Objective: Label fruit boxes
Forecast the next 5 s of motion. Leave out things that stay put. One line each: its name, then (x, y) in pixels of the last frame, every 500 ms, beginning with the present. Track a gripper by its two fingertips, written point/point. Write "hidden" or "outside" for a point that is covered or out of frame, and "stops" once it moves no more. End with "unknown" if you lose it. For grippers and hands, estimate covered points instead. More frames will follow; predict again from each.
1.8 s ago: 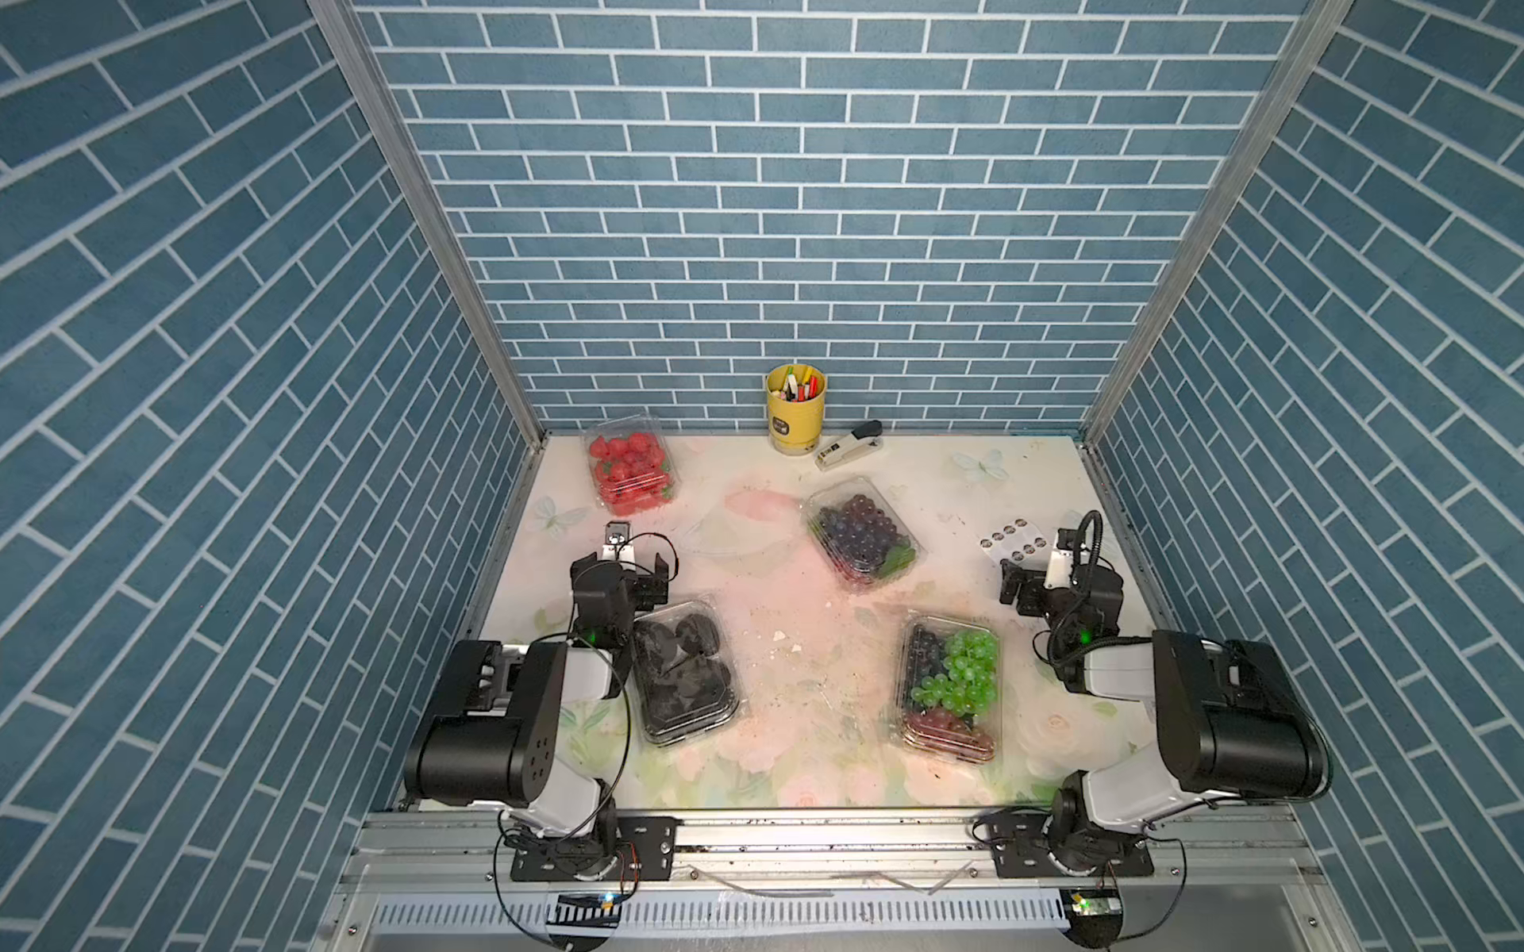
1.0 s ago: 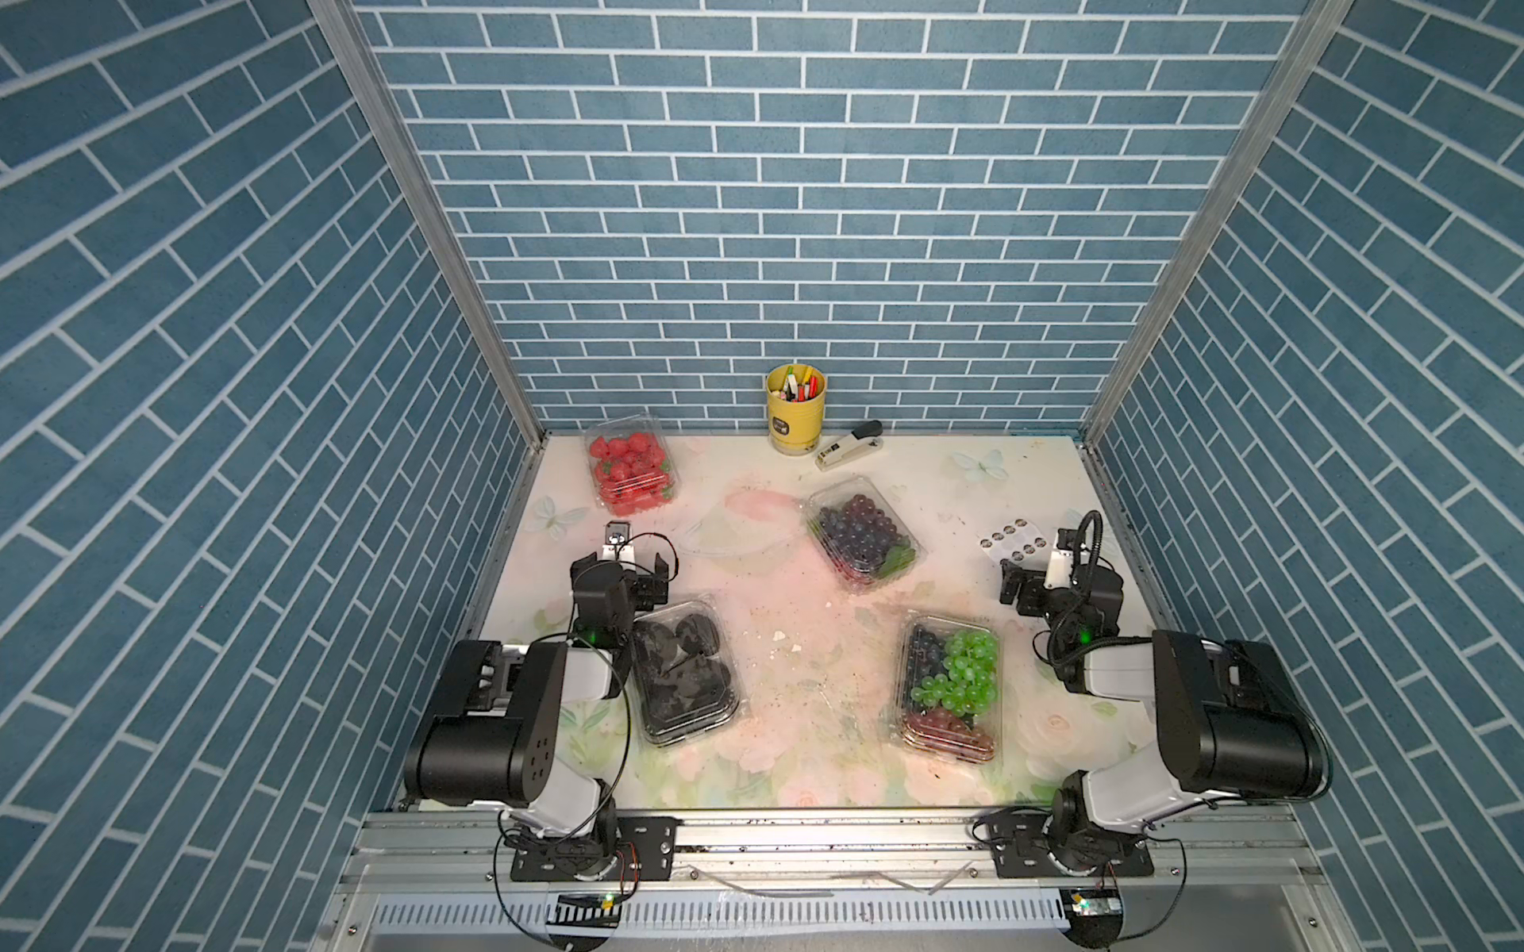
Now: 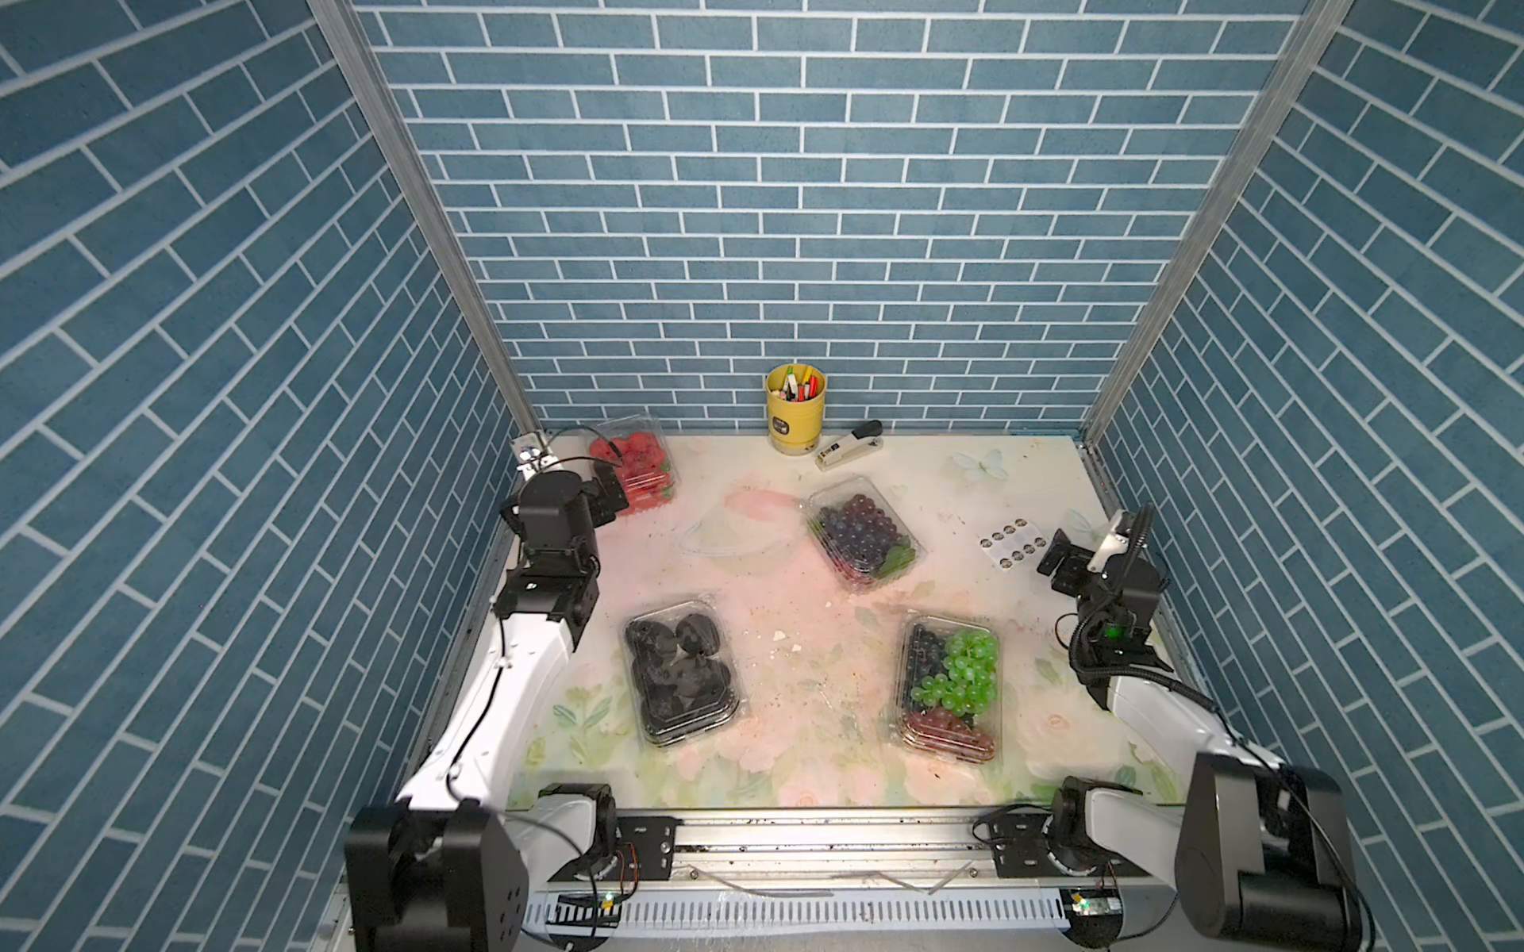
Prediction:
white sticker sheet: (1014, 545) (1014, 545) (1014, 545) (1012, 545) (1007, 540) (1003, 534) (1000, 528) (949, 500) (891, 501) (866, 508) (861, 510)
left gripper: (598, 474)/(619, 493) (641, 502)/(660, 531) (683, 521)/(700, 551) (700, 526)/(717, 559) (698, 524)/(717, 558) (698, 523)/(717, 556) (698, 521)/(717, 555) (750, 500)/(758, 518) (819, 477)/(821, 486) (847, 470)/(849, 477) (849, 472)/(851, 478)
right gripper: (1041, 562)/(1060, 535) (1033, 535)/(1052, 509) (1008, 520)/(1041, 540) (986, 516)/(1026, 555) (979, 518)/(1018, 551) (976, 522)/(1005, 546) (976, 528)/(991, 540) (936, 507)/(940, 515) (885, 508)/(888, 514) (860, 516)/(863, 521) (853, 520)/(856, 525)

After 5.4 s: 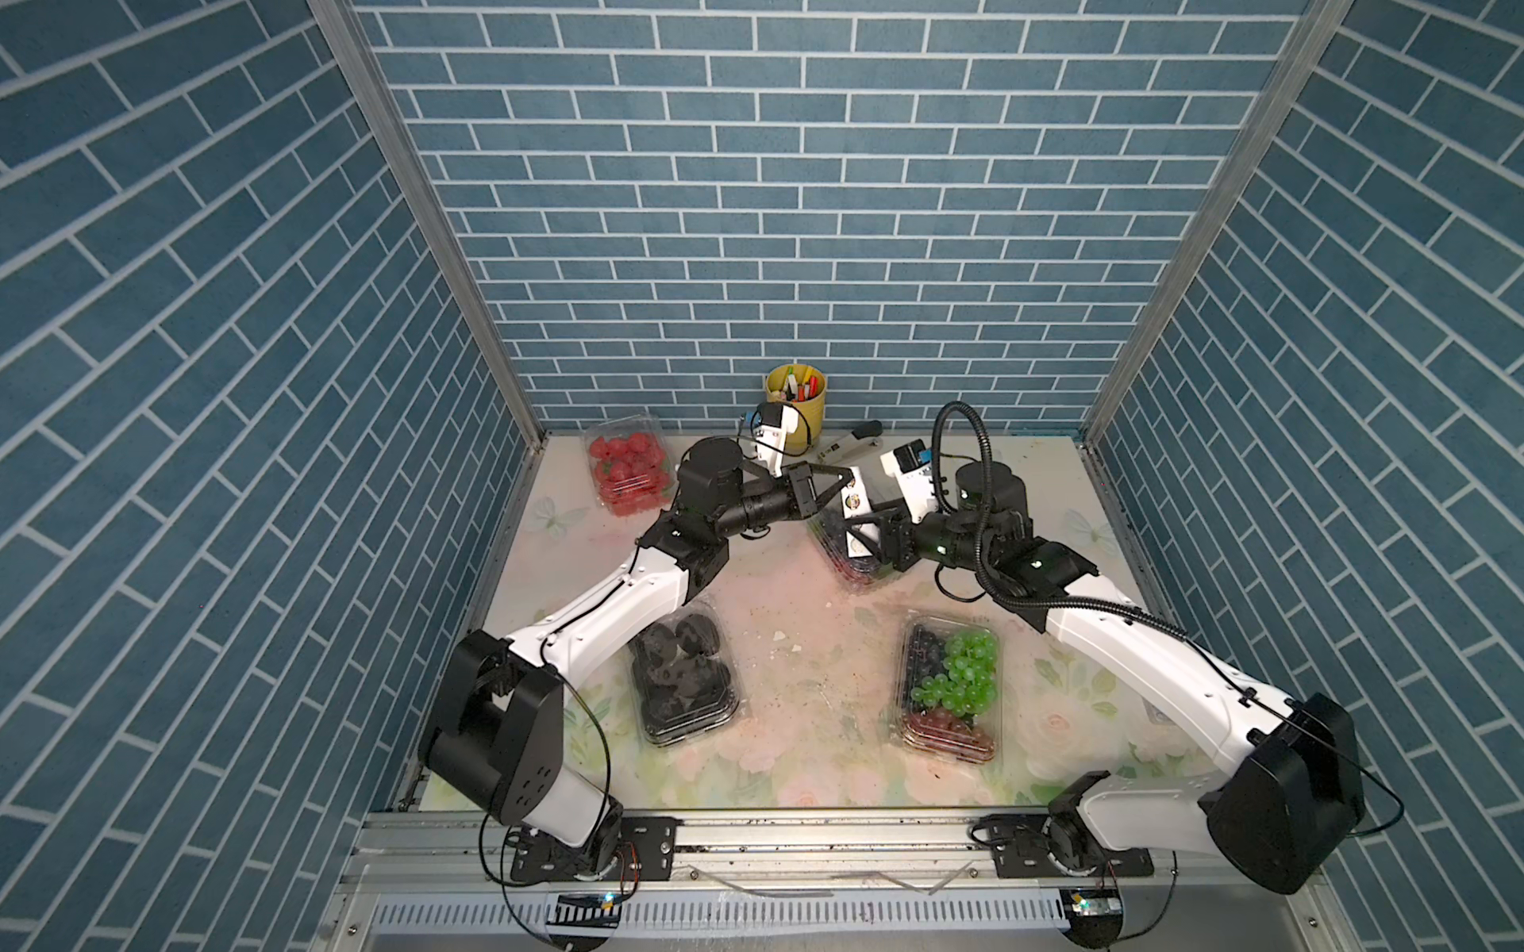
white sticker sheet: (857, 512) (864, 510) (874, 506) (881, 503) (883, 500) (882, 497) (882, 495) (883, 495) (883, 495) (883, 498) (892, 503)
right gripper: (848, 524)/(850, 528) (872, 487)/(874, 494) (873, 469)/(873, 474) (873, 466)/(873, 471) (873, 466)/(873, 471) (872, 465)/(872, 470) (871, 464)/(871, 469) (869, 464)/(869, 469) (868, 464)/(868, 469) (867, 464)/(867, 469) (881, 471)/(881, 476)

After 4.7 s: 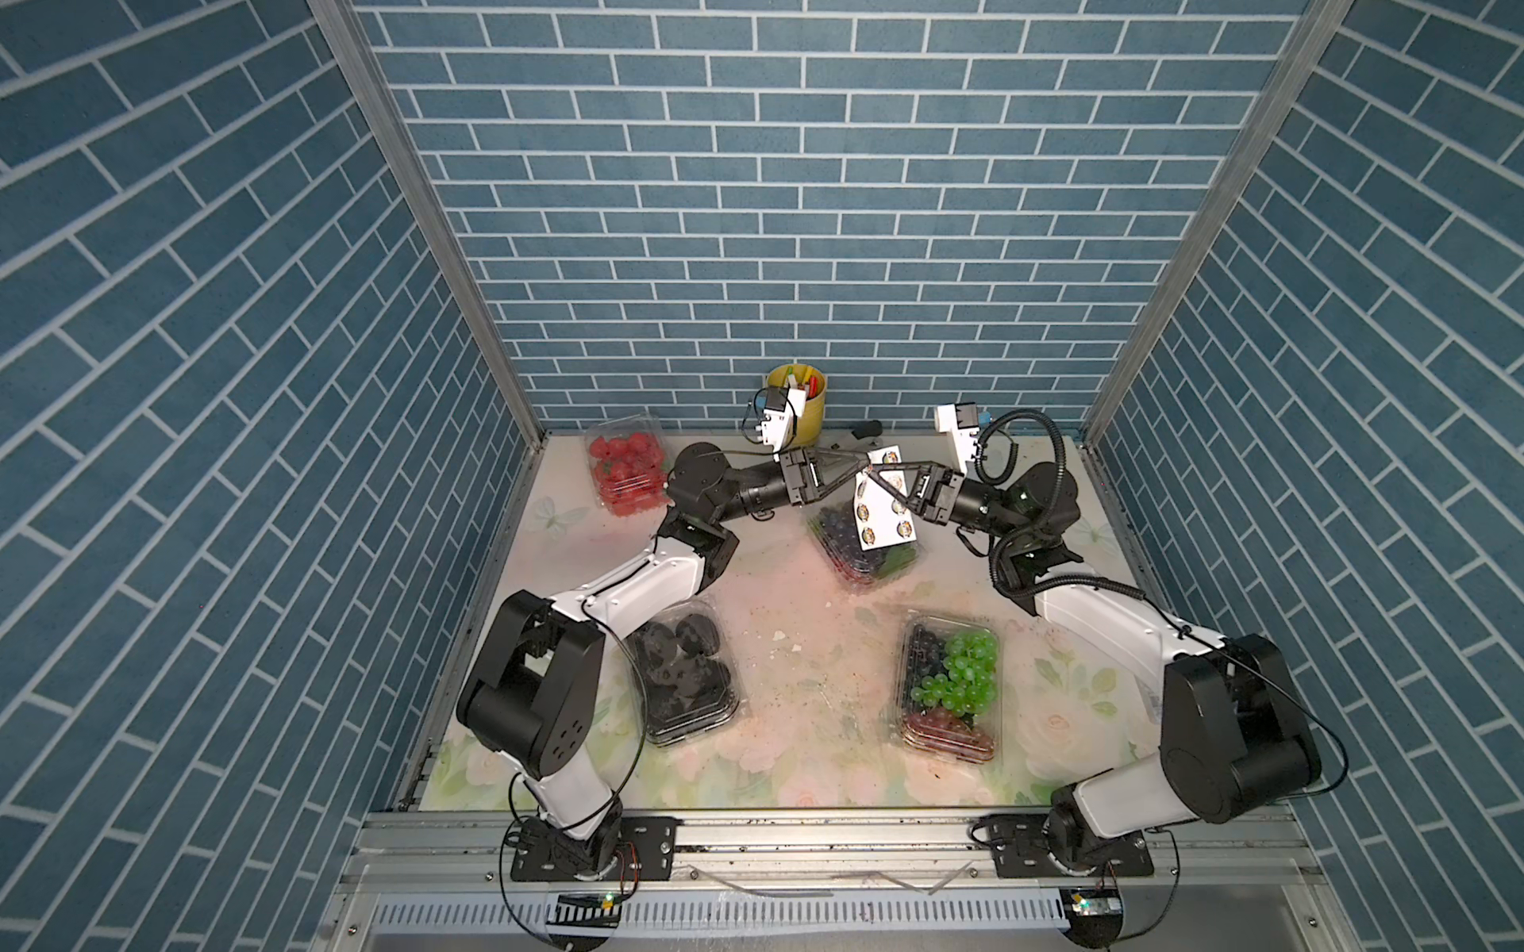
white sticker sheet: (883, 500) (895, 509) (893, 527) stops
left gripper: (867, 455)/(867, 459) (843, 460)/(843, 465) (865, 502)/(865, 509) (867, 511)/(867, 518) (868, 506)/(868, 514) (864, 505)/(864, 512) (864, 507)/(864, 514) (864, 507)/(864, 514) (863, 507)/(863, 514) (849, 503)/(849, 510) (783, 490)/(784, 496)
right gripper: (867, 464)/(867, 469) (884, 478)/(884, 483) (879, 496)/(879, 501) (878, 500)/(878, 505) (873, 500)/(873, 505) (872, 502)/(872, 507) (872, 502)/(872, 507) (872, 502)/(872, 507) (872, 502)/(872, 507) stops

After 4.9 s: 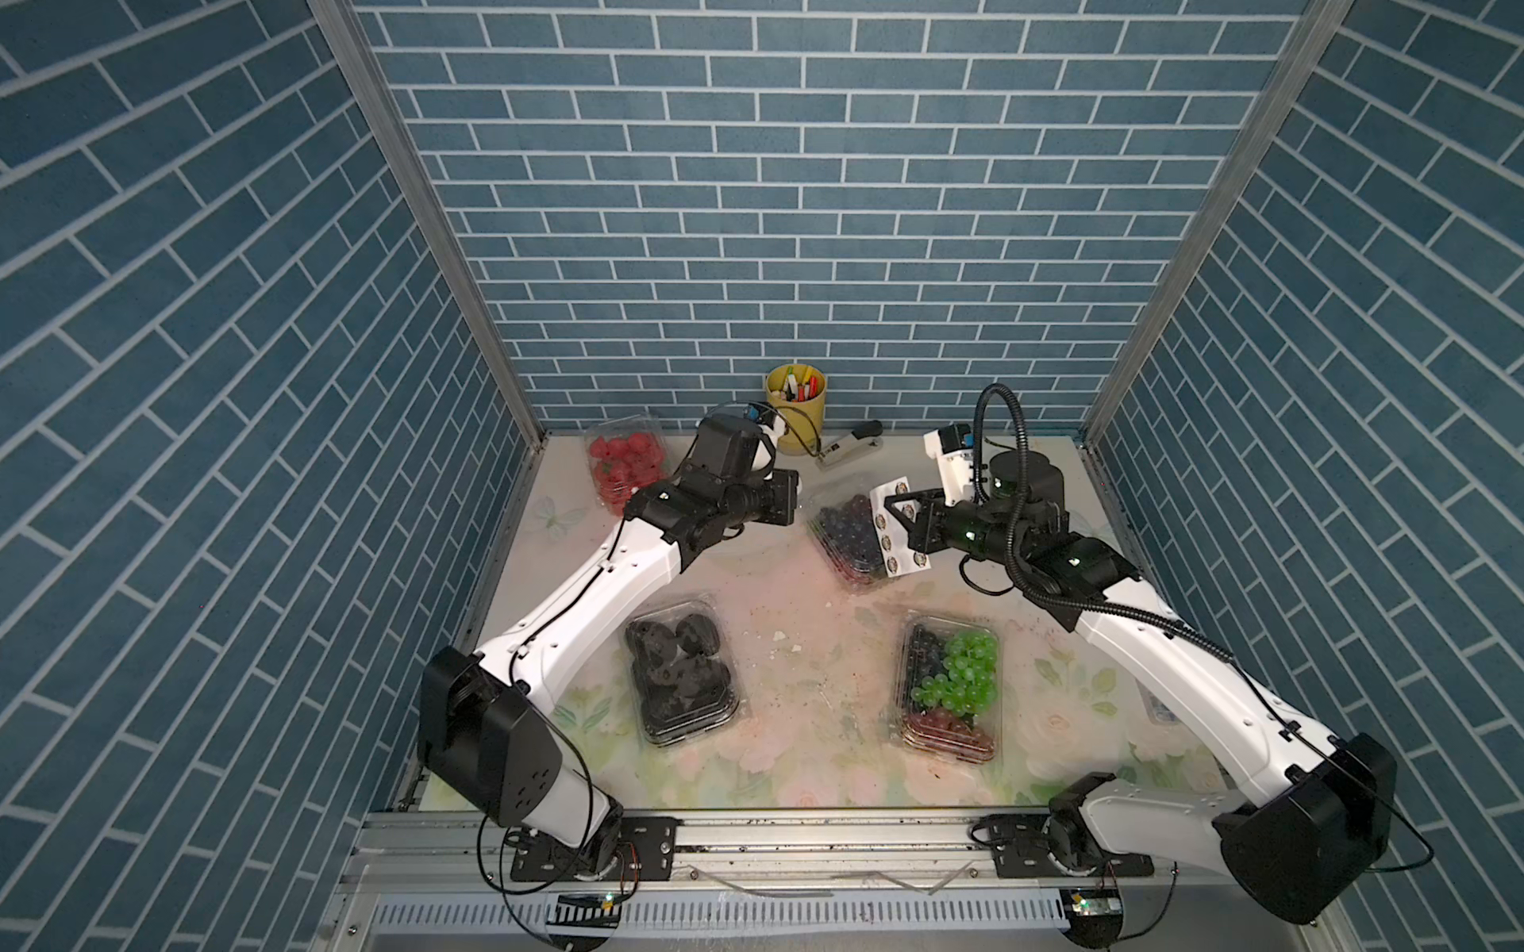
left gripper: (795, 493)/(795, 500) (706, 469)/(710, 472) (640, 452)/(647, 452) (638, 455)/(645, 455) (638, 460)/(645, 460) (637, 462)/(644, 462) (636, 464)/(643, 464) (634, 463)/(648, 461) (632, 462)/(653, 458) (621, 440)/(650, 433) (719, 450)/(721, 469)
right gripper: (883, 497)/(883, 502) (886, 514)/(886, 519) stops

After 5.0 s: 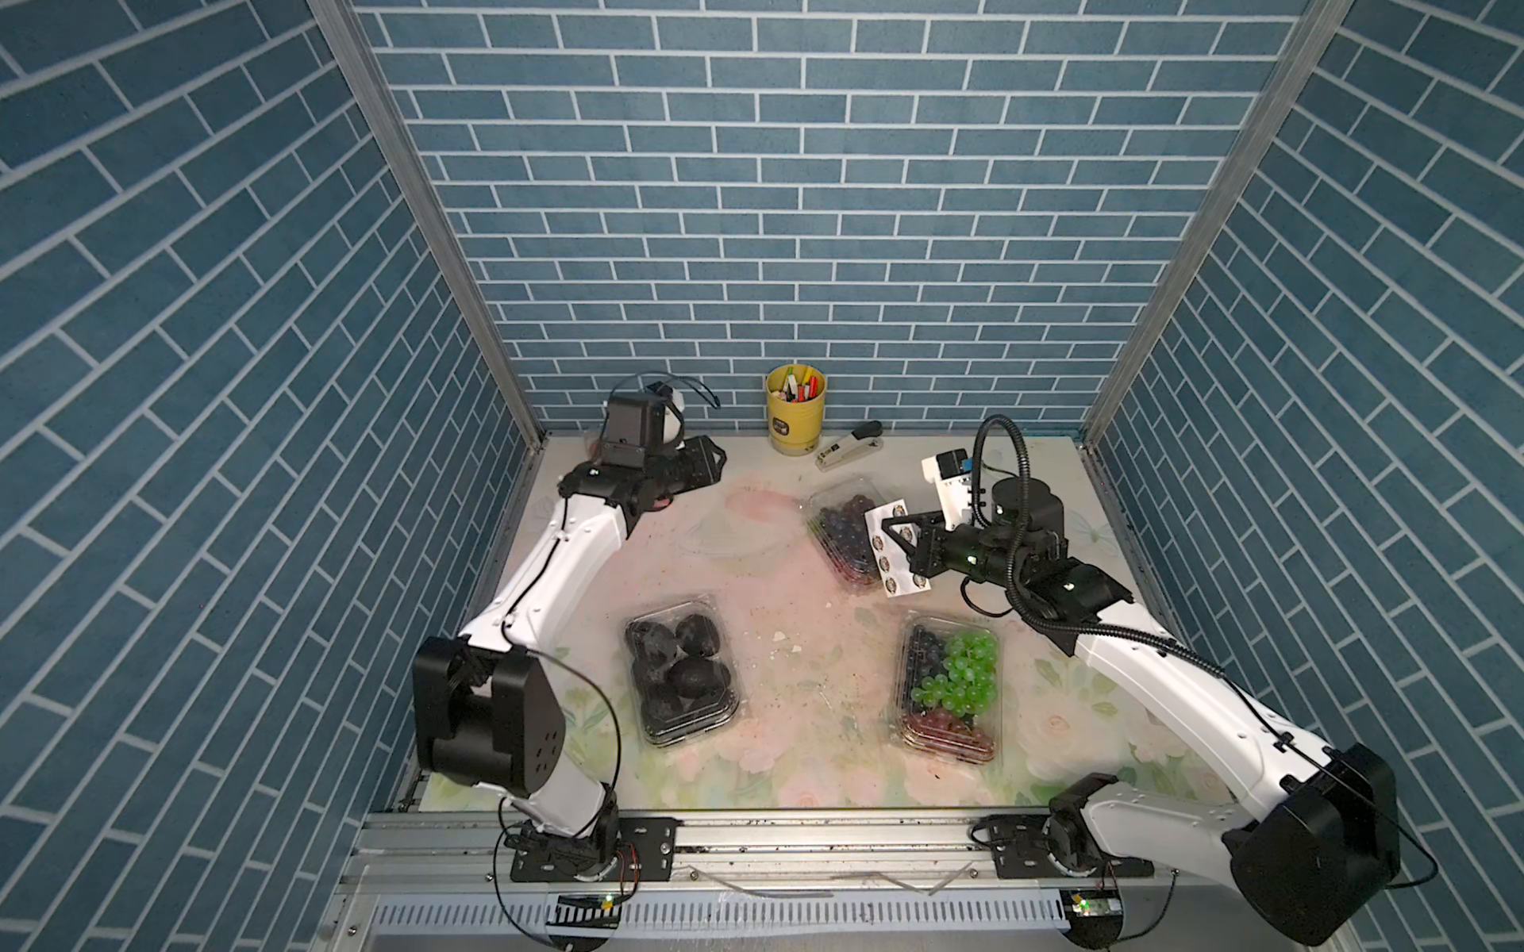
white sticker sheet: (898, 547) (895, 518) (891, 500) stops
left gripper: (719, 450)/(721, 469) (801, 468)/(802, 481) (862, 482)/(862, 490) (868, 483)/(868, 490) (868, 482)/(868, 489) stops
right gripper: (881, 521)/(881, 526) (884, 487)/(884, 492) (884, 467)/(884, 472) (882, 466)/(882, 471) (881, 468)/(881, 472) (880, 475)/(880, 480) (877, 490)/(877, 497) stops

